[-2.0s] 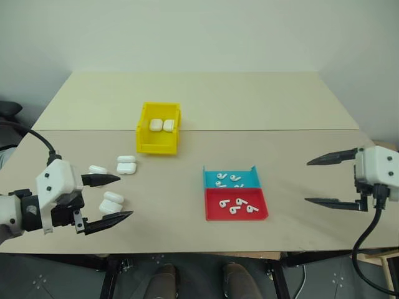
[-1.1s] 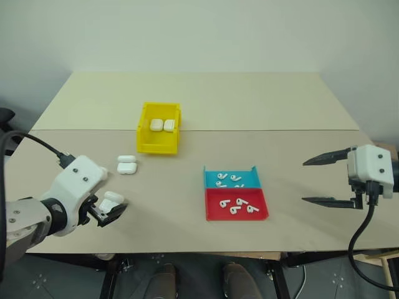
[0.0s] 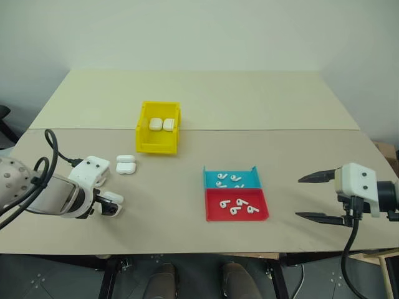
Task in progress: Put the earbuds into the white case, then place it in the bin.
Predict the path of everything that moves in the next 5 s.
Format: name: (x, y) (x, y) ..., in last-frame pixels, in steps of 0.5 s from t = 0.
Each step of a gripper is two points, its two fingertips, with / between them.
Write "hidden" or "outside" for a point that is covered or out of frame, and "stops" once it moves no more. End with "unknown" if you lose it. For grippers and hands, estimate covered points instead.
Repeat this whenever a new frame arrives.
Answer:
white earbud case: (112, 204) (112, 203) (112, 202) (138, 183) (187, 181) (185, 201) (181, 212) (180, 215) stops
left gripper: (99, 196)/(117, 210) (100, 200)/(119, 211) (101, 200)/(120, 210) (129, 181)/(147, 192) (183, 174)/(200, 192) (182, 191)/(198, 213) (178, 200)/(194, 225) (177, 202)/(192, 229) stops
right gripper: (297, 181)/(295, 213) (298, 181)/(295, 213) (299, 180)/(295, 211) (296, 176)/(294, 208) (276, 184)/(283, 219) (259, 191)/(262, 214) (254, 196)/(257, 214) (252, 200)/(255, 214) (251, 203)/(253, 214) stops

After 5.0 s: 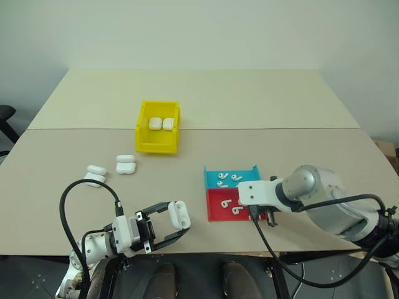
white earbud case: (179, 215) (187, 200) (197, 181) (206, 169) (208, 167) (208, 167) (207, 167) (208, 169) (209, 173) (163, 215) (172, 218)
white earbud: hidden hidden hidden (231, 133) (212, 146) (210, 150) (212, 155) (211, 157) (213, 164) (165, 207) (174, 210)
left gripper: (176, 204)/(190, 228) (185, 189)/(199, 215) (195, 171)/(210, 199) (203, 159)/(220, 189) (205, 155)/(223, 188) (205, 156)/(223, 188) (204, 157)/(222, 188) (205, 158)/(222, 190) (207, 161)/(222, 193) (161, 204)/(171, 230) (170, 207)/(180, 232)
right gripper: (251, 206)/(252, 212) (247, 174)/(247, 183) (243, 134)/(242, 146) (225, 125)/(224, 141) (206, 138)/(206, 154) (205, 142)/(205, 157) (206, 148)/(207, 163) (206, 147)/(207, 165) (207, 147)/(210, 173) (227, 149)/(230, 164) (229, 166)/(239, 176)

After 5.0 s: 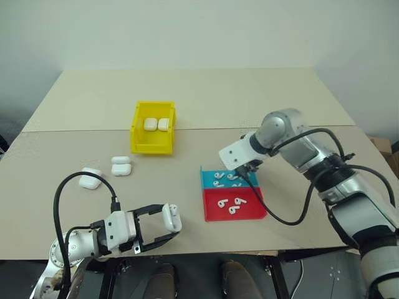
white earbud case: (172, 218) (175, 221) (175, 222) (176, 222) (177, 222) (178, 221) (188, 189) (209, 165) (221, 156) (219, 158) (220, 159)
white earbud: (174, 210) (176, 213) (176, 214) (177, 214) (179, 215) (179, 214) (189, 180) (211, 156) (223, 146) stops
white earbud: (233, 177) hidden hidden hidden hidden hidden (231, 125) (243, 132) (232, 149) (228, 158) (228, 159)
left gripper: (170, 207)/(180, 232) (173, 210)/(183, 234) (173, 211)/(183, 235) (174, 211)/(184, 235) (175, 211)/(185, 235) (176, 210)/(185, 235) (185, 179)/(199, 203) (206, 156)/(221, 183) (218, 148)/(234, 176) stops
right gripper: (229, 166)/(239, 176) (226, 172)/(235, 181) (226, 173)/(234, 181) (227, 174)/(233, 180) (228, 174)/(233, 179) (228, 174)/(233, 179) (230, 132)/(229, 140) (243, 125)/(239, 136) (234, 143)/(228, 154) (229, 150)/(224, 163) (229, 153)/(224, 165)

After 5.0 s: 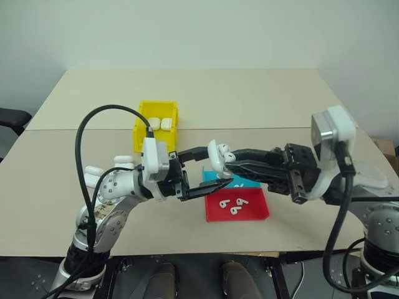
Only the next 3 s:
white earbud case: (220, 159) (219, 160) (228, 166) (241, 168) (235, 149) (223, 118) hidden
white earbud: (223, 149) (223, 151) (229, 159) hidden hidden hidden hidden
white earbud: (228, 159) (227, 164) (233, 173) hidden hidden hidden hidden
left gripper: (218, 151)/(234, 179) (218, 152)/(233, 179) (225, 156)/(233, 183) (236, 156)/(244, 182) (230, 139)/(240, 162) (197, 113)/(213, 127) (152, 114)/(170, 116)
right gripper: (229, 153)/(224, 165) (227, 158)/(224, 171) (240, 129)/(239, 132) (216, 156)/(216, 159) (235, 143)/(235, 146) (253, 119)/(252, 122) (253, 140)/(252, 142)

